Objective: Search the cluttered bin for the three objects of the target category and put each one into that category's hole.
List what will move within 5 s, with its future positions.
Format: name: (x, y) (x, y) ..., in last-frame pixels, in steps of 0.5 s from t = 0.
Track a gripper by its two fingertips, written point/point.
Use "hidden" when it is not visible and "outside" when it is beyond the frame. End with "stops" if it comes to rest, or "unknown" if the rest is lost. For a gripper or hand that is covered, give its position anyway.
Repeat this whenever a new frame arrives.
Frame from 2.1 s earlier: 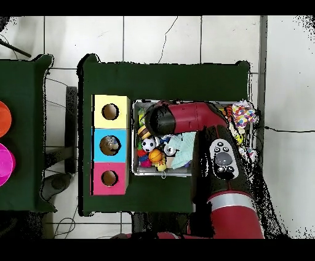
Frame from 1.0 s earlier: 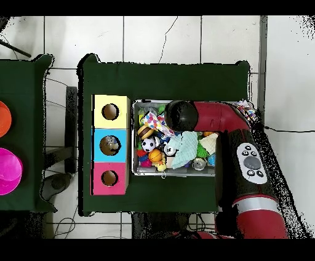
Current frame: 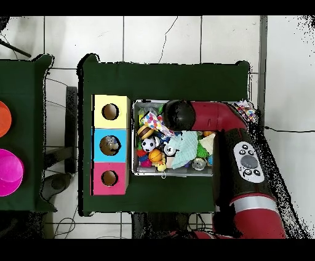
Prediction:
pink bowl: (1, 172) (1, 172) (2, 171) (3, 169) (1, 167) (1, 167) (3, 164) (4, 155) (0, 148) (0, 140) hidden
orange bowl: (0, 119) (0, 119) (0, 119) (0, 119) (0, 119) (0, 119) (0, 119) (0, 116) (0, 109) (0, 105) (0, 104)
gripper: (172, 108)/(182, 107) (164, 107)/(174, 106) (154, 105)/(164, 103) (154, 104)/(163, 101) (154, 102)/(163, 100) (153, 101)/(162, 99) (152, 102)/(161, 99) (149, 102)/(158, 99) (146, 101)/(156, 99) stops

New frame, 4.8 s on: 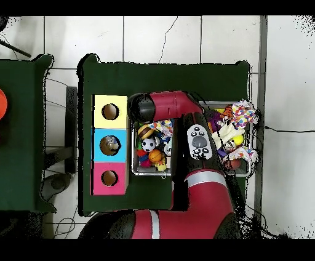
gripper: (145, 103)/(155, 101) (145, 103)/(155, 101) (145, 103)/(155, 101) (145, 103)/(155, 101) (146, 103)/(155, 100) (146, 103)/(155, 100) (146, 103)/(155, 100) (146, 103)/(155, 100) (152, 102)/(154, 101) stops

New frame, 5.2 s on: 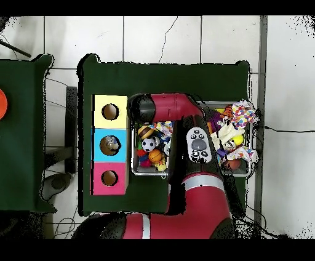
gripper: (150, 103)/(150, 103) (147, 101)/(147, 101) (147, 103)/(147, 103) (146, 109)/(146, 109) (142, 111)/(149, 110) (141, 112)/(150, 110) (141, 111)/(150, 110) (142, 107)/(151, 105) (142, 107)/(151, 105) (143, 107)/(151, 105) (149, 106)/(149, 106)

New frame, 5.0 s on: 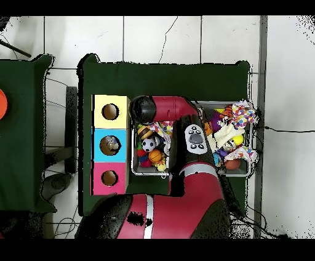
gripper: (149, 106)/(149, 106) (149, 107)/(149, 107) (148, 106)/(148, 106) (148, 102)/(148, 102) (148, 104)/(148, 104) (148, 111)/(148, 111) (148, 113)/(148, 113) (148, 111)/(148, 111) (149, 111)/(149, 111) (150, 109)/(150, 109) (146, 108)/(156, 107)

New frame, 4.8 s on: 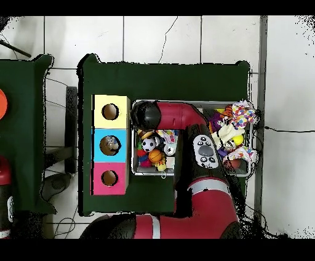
gripper: (149, 109)/(151, 108) (147, 106)/(156, 105) (147, 106)/(156, 105) (147, 108)/(156, 107) (149, 107)/(156, 107) (155, 106)/(155, 106) (155, 106)/(155, 106) (146, 108)/(146, 108) (144, 109)/(144, 109) (146, 110)/(146, 110) (146, 113)/(146, 113)

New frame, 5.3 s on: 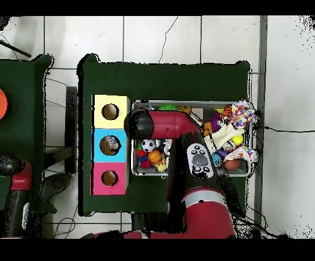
gripper: (145, 114)/(145, 114) (144, 116)/(144, 116) (144, 117)/(144, 117) (144, 119)/(144, 119) (143, 120)/(143, 120) (142, 120)/(142, 120) (142, 121)/(142, 121) (140, 122)/(140, 122) (141, 119)/(141, 119) (146, 117)/(146, 117) (156, 116)/(156, 116)

